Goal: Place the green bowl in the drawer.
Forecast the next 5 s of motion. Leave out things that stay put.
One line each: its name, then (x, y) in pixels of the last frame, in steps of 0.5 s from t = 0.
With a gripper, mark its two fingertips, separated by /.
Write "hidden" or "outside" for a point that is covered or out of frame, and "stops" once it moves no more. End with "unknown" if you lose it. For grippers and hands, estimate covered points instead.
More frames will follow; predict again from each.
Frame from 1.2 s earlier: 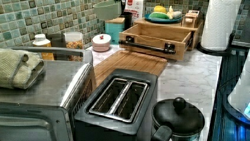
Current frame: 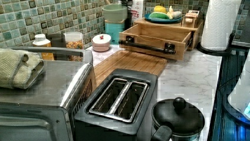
green bowl: (115, 13) (139, 16) (150, 16) (150, 18) (149, 21) (151, 25) (154, 30) (156, 34) (157, 38) (159, 41) (159, 41)
black robot gripper: (126, 14)/(129, 14) (149, 17)/(151, 18) (160, 17)/(162, 18) (159, 20)/(161, 20) (158, 24)/(160, 25) (159, 29)/(161, 29) (161, 34)/(163, 35) (162, 37)/(166, 38) (162, 38)/(168, 39) (161, 39)/(171, 41) (158, 38)/(174, 41)

